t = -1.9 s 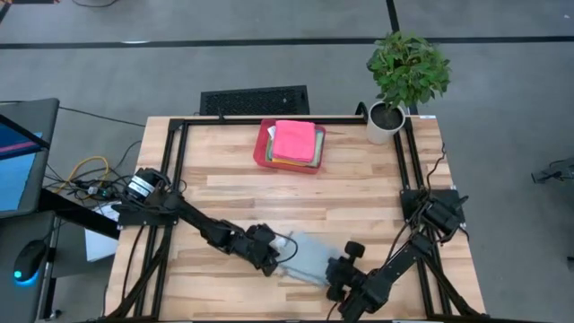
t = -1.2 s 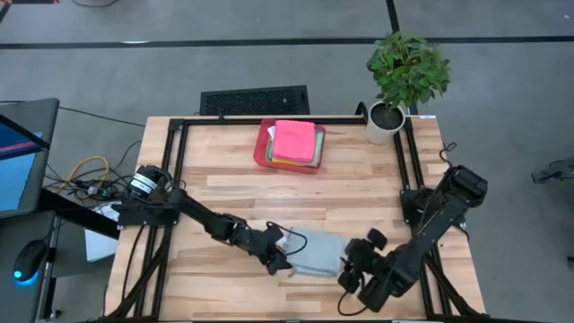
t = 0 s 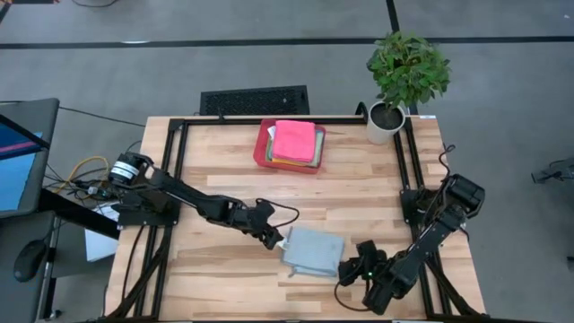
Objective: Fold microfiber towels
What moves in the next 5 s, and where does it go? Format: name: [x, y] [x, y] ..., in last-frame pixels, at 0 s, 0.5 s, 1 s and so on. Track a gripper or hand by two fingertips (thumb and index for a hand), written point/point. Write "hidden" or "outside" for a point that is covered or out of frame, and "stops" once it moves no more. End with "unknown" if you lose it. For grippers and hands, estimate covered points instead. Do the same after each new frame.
light blue microfiber towel: [313, 252] [313, 251] [312, 251] [308, 232] [304, 211] [297, 183] [290, 155] [286, 133] [291, 137] stops
robot's left gripper: [275, 230]/[283, 238] [284, 242]/[292, 248] [287, 239]/[292, 243] [292, 241]/[292, 241] [291, 193]/[291, 193] [279, 152]/[279, 152] [262, 116]/[262, 116] [267, 123]/[267, 123] [271, 126]/[271, 126] [269, 124]/[274, 126] [265, 121]/[271, 123]
robot's right gripper: [340, 263]/[350, 259] [332, 260]/[342, 257] [327, 256]/[334, 253] [326, 251]/[327, 251] [321, 202]/[322, 201] [298, 151]/[299, 151] [283, 122]/[283, 122] [301, 130]/[302, 130] [313, 144]/[314, 143] [311, 143]/[318, 138] [303, 155]/[308, 143]

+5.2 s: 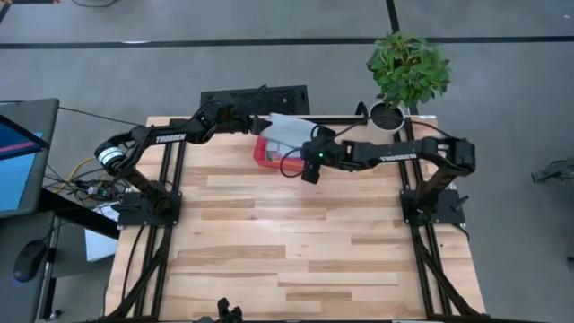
robot's left gripper: [265, 121]/[271, 123] [265, 121]/[272, 123] [267, 123]/[272, 124] [275, 122]/[279, 123] [280, 126]/[285, 128] [287, 132]/[291, 134] [285, 142]/[288, 144] [285, 128]/[286, 130] [286, 143]/[287, 146] [283, 129]/[285, 136] [285, 126]/[288, 132]
robot's right gripper: [301, 157]/[305, 146] [304, 153]/[307, 147] [305, 148]/[305, 148] [309, 151]/[309, 151] [304, 150]/[310, 140] [294, 145]/[299, 138] [298, 152]/[301, 147] [299, 134]/[303, 129] [296, 138]/[299, 133] [293, 134]/[296, 129] [293, 133]/[296, 128]

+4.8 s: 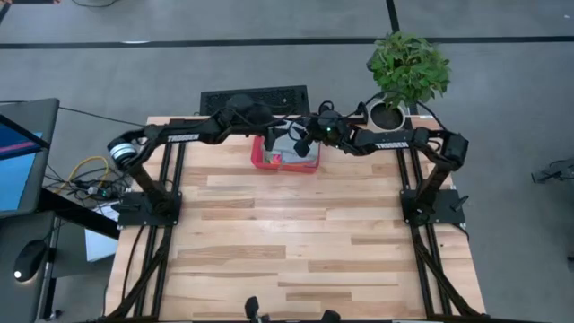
robot's left gripper: [286, 123]/[289, 131] [283, 135]/[286, 139] [286, 130]/[290, 135] [285, 128]/[289, 133] [266, 121]/[268, 130] [244, 152]/[243, 165] [229, 162]/[226, 175] [226, 170]/[222, 183] [228, 175]/[223, 186] [229, 166]/[230, 174] [217, 161]/[224, 167]
robot's right gripper: [292, 129]/[296, 124] [294, 140]/[297, 135] [295, 129]/[299, 125] [308, 122]/[312, 116] [323, 130]/[326, 123] [347, 152]/[349, 146] [358, 147]/[360, 141] [359, 163]/[362, 157] stops

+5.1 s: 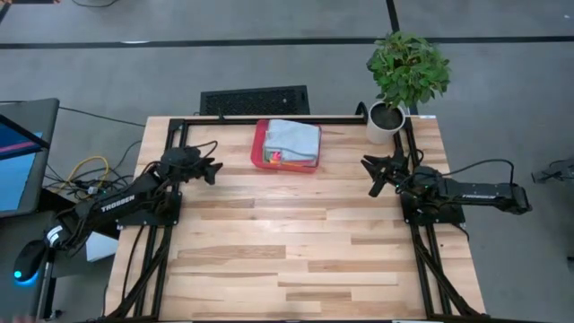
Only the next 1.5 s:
human hand: [2, 320]/[17, 317] [9, 297]/[26, 294] [17, 273]/[36, 272] [22, 259]/[41, 258]

